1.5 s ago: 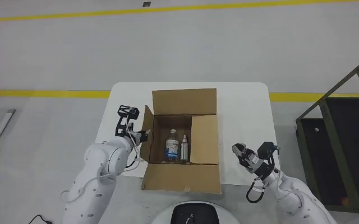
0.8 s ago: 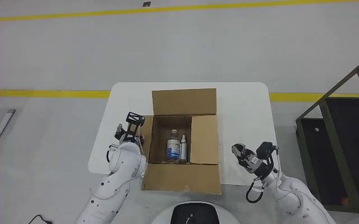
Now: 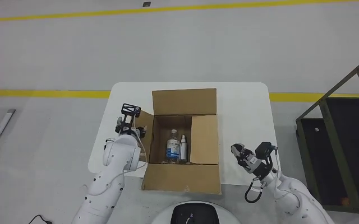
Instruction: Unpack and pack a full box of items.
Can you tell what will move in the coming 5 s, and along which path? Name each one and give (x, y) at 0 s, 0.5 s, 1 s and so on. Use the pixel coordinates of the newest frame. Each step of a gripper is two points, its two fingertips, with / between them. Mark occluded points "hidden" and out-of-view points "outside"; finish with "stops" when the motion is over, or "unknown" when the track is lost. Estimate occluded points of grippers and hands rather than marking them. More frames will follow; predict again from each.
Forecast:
robot's left gripper: (117, 121)/(148, 128) (153, 118)/(182, 132) (171, 130)/(196, 145) (178, 136)/(203, 149) (181, 142)/(204, 146) (188, 147)/(208, 146) (196, 150)/(211, 145) (211, 144)/(225, 140) (231, 151)/(251, 150) (225, 148)/(249, 148) (225, 143)/(249, 143)
robot's right gripper: (230, 146)/(230, 146) (230, 146)/(231, 146) (235, 145)/(235, 145) (234, 144)/(234, 144) (236, 149)/(236, 148) (221, 156)/(221, 156) (214, 155)/(214, 155) (231, 149)/(231, 149) (259, 149)/(259, 149) (258, 149)/(258, 149) (260, 144)/(261, 144)

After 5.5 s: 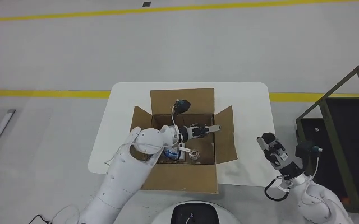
robot's left gripper: (200, 130)/(221, 128) (172, 127)/(191, 122) (170, 128)/(189, 123) (170, 128)/(189, 123) (170, 128)/(189, 123) (170, 128)/(189, 123) (170, 128)/(189, 123) (167, 136)/(191, 132) (165, 140)/(192, 141) (165, 139)/(191, 141) (154, 138)/(181, 144)
robot's right gripper: (256, 139)/(264, 134) (236, 122)/(236, 122) (223, 131)/(223, 131) (238, 131)/(238, 131) (270, 124)/(271, 124) stops

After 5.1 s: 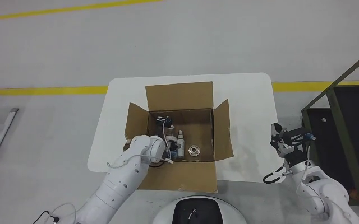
cardboard box: (180, 136) (180, 136) (180, 136) (180, 136) (180, 136) (180, 136) (180, 136) (186, 135) (192, 134) (199, 133) (208, 131)
clear bottle with blue label: (170, 143) (170, 143) (169, 143) (167, 143) (167, 140) (167, 136) (167, 133) (160, 123) (153, 113) (145, 104) (133, 106)
small white spray bottle: (181, 145) (181, 145) (181, 146) (181, 146) (181, 146) (182, 146) (182, 146) (186, 146) (191, 145) (196, 145) (205, 143)
round metal flange: (194, 151) (194, 151) (194, 151) (194, 151) (194, 151) (194, 151) (194, 151) (199, 150) (205, 149) (210, 148) (218, 146)
robot's left gripper: (155, 140)/(182, 147) (156, 139)/(182, 144) (160, 139)/(179, 143) (157, 139)/(176, 144) (159, 142)/(177, 147) (162, 137)/(175, 140) (161, 131)/(174, 134) (149, 117)/(164, 119) (145, 108)/(160, 110) (139, 103)/(154, 104) (127, 105)/(143, 105)
robot's right gripper: (271, 124)/(271, 124) (271, 124)/(271, 124) (271, 124)/(271, 124) (271, 124)/(271, 124) (271, 124)/(271, 124) (265, 122)/(270, 120) (241, 145)/(261, 126) (218, 156)/(236, 140) (234, 137)/(234, 137) (254, 128)/(254, 128) (263, 129)/(263, 129)

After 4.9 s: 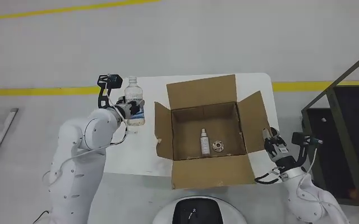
cardboard box: (208, 132) (209, 131) (216, 130) (217, 131) (217, 131) (217, 131) (216, 131) (212, 130) (203, 128) (200, 128) (200, 127)
clear bottle with blue label: (134, 102) (128, 121) (124, 130) (127, 137) (131, 144) (134, 150) (134, 150) (135, 150) (135, 150) (135, 150) hidden
small white spray bottle: (205, 143) (206, 143) (215, 141) (215, 141) (215, 142) (215, 142) (215, 141) (212, 140) (203, 139) (196, 139) (196, 138)
round metal flange: (218, 146) (219, 146) (225, 146) (225, 147) (226, 147) (226, 147) (225, 147) (222, 146) (214, 144) (211, 144) (211, 143)
robot's left gripper: (128, 102)/(144, 102) (122, 121)/(137, 122) (117, 129)/(132, 130) (121, 135)/(136, 138) (127, 144)/(140, 149) (128, 148)/(140, 150) (128, 149)/(140, 152) (120, 143)/(146, 149) (103, 130)/(134, 131) (103, 105)/(137, 106) (129, 102)/(161, 108)
robot's right gripper: (263, 129)/(263, 129) (268, 130)/(268, 130) (276, 135)/(276, 135) (277, 135)/(277, 135) (277, 136)/(277, 136) (276, 137)/(276, 137) (275, 136)/(275, 136) (273, 134)/(273, 134) (259, 133)/(259, 133) (258, 127)/(264, 131) (293, 125)/(326, 131)

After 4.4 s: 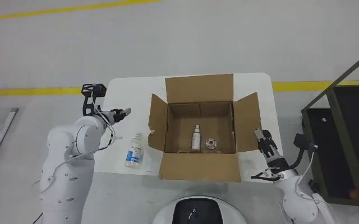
cardboard box: (200, 128) (200, 127) (199, 127) (199, 126) (198, 125) (198, 125) (198, 124) (197, 124) stops
round metal flange: (211, 144) (211, 143) (211, 142) (210, 142) (210, 141) (210, 140) (210, 140) (210, 139) stops
robot's left gripper: (99, 111)/(132, 111) (124, 100)/(157, 106) (130, 102)/(162, 108) (130, 102)/(162, 108) (139, 90)/(171, 98) (181, 105)/(212, 113) (182, 115)/(212, 119) (182, 115)/(212, 119) (182, 115)/(212, 119) (182, 115)/(212, 119) (190, 124)/(220, 132)
robot's right gripper: (254, 129)/(258, 131) (291, 123)/(318, 130) (305, 123)/(320, 126) (313, 124)/(313, 124) stops

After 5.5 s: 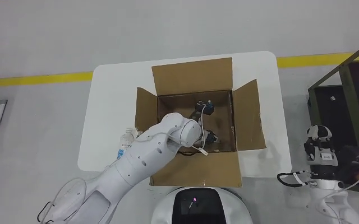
cardboard box: (196, 122) (196, 122) (196, 122) (196, 122) (196, 122) (196, 122) (196, 122) (204, 120) (223, 113) (233, 110) (233, 110)
small white spray bottle: (197, 132) (197, 132) (198, 127) (199, 122) (200, 115) (198, 101) (189, 89) (179, 81) (164, 74) (164, 80) (163, 80)
round metal flange: (209, 137) (209, 137) (209, 137) (209, 137) (209, 137) (209, 137) (209, 137) (217, 135) (233, 130) (241, 127) (241, 127)
robot's left gripper: (192, 129)/(222, 142) (187, 128)/(209, 136) (190, 129)/(206, 134) (195, 126)/(202, 128) (196, 111)/(204, 113) (196, 99)/(204, 101) (183, 85)/(192, 86) (175, 80)/(184, 81) (160, 74)/(170, 74) (160, 79)/(170, 79) (159, 79)/(168, 80)
robot's right gripper: (313, 124)/(313, 124) (313, 124)/(313, 124) (313, 124)/(313, 124) (313, 124)/(313, 124) (295, 121)/(310, 121) (278, 133)/(296, 129) (253, 141)/(271, 137) (270, 131)/(270, 131) (297, 123)/(298, 123) (310, 121)/(310, 121) (310, 121)/(310, 121)

